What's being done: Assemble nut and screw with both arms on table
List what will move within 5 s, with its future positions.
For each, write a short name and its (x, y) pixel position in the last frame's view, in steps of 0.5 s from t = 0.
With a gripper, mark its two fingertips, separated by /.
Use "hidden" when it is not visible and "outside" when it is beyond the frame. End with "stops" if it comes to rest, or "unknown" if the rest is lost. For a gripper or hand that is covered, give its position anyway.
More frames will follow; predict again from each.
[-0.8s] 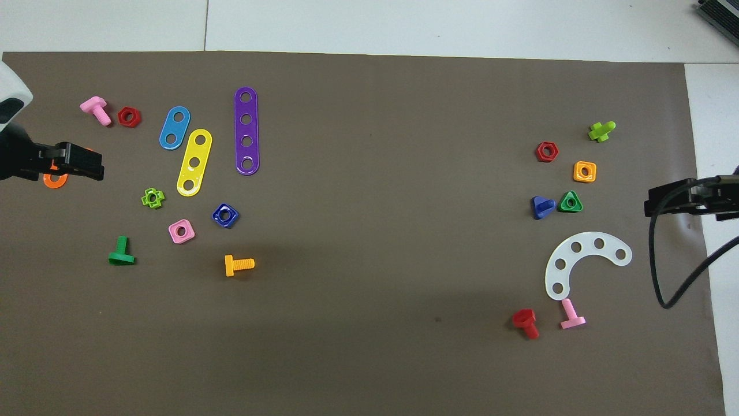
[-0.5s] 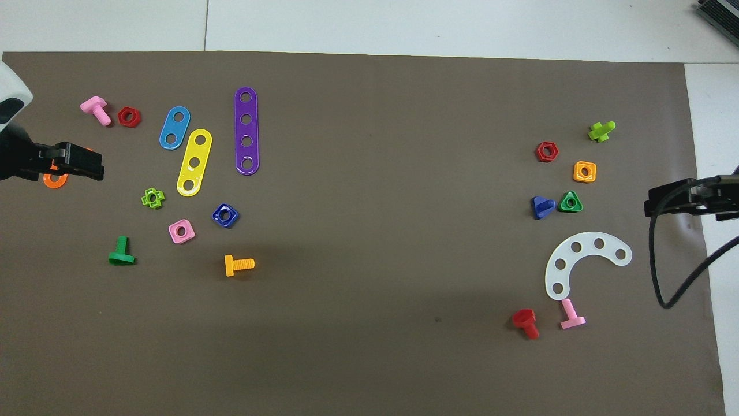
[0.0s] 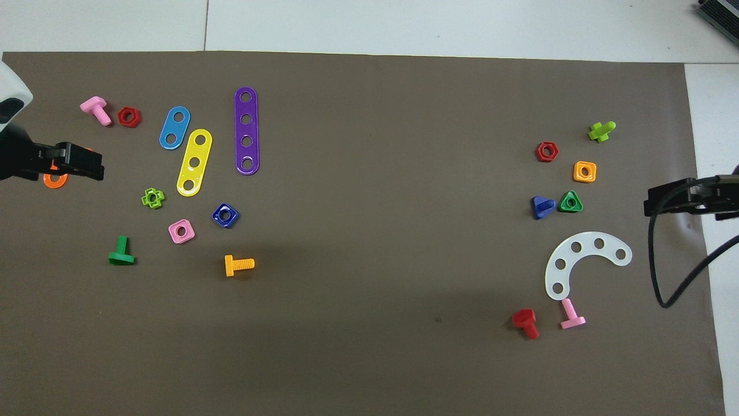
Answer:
robot's left gripper: (95, 171)/(33, 172) (95, 171)/(33, 172) (95, 171)/(33, 172) (95, 171)/(33, 172) (95, 171)/(33, 172) (91, 172)/(29, 174) (160, 176)/(109, 174) (205, 195)/(169, 183) (236, 212)/(207, 196) (235, 220)/(210, 202) (232, 218)/(217, 207)
robot's right gripper: (716, 213)/(649, 210) (705, 201)/(642, 199) (626, 187)/(578, 191) (564, 196)/(526, 204) (553, 202)/(535, 207) (553, 201)/(539, 204) (551, 201)/(543, 203) (526, 169)/(517, 170) (384, 182)/(376, 181) (338, 192)/(329, 191) (343, 202)/(330, 200)

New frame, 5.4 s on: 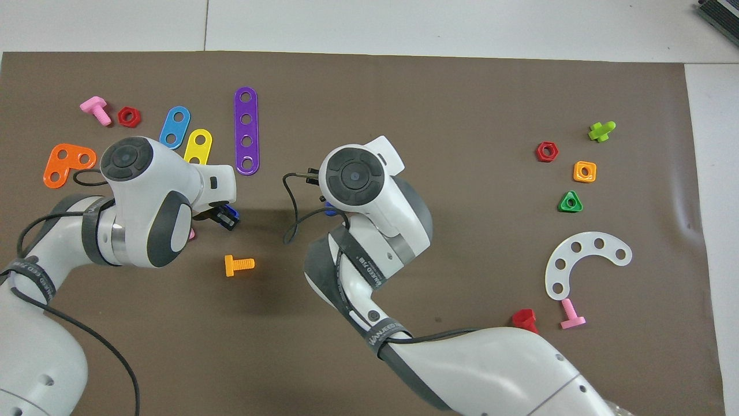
blue square nut: (227, 215) (238, 204) (277, 194) (329, 196) (333, 203) (332, 207) stops
robot's left gripper: (232, 218)/(217, 207) (239, 201)/(221, 194) (294, 193)/(274, 192) (340, 193)/(320, 193) (340, 201)/(320, 202) (340, 207)/(320, 207) (345, 192)/(304, 193) (221, 137)/(177, 143) (125, 156)/(75, 159) (79, 170)/(17, 173) (67, 179)/(1, 181)
robot's right gripper: (366, 189)/(329, 181) (510, 150)/(459, 135) (655, 156)/(595, 141) outside/(712, 185) outside/(695, 200) outside/(692, 201) outside/(682, 206) outside/(673, 209) stops

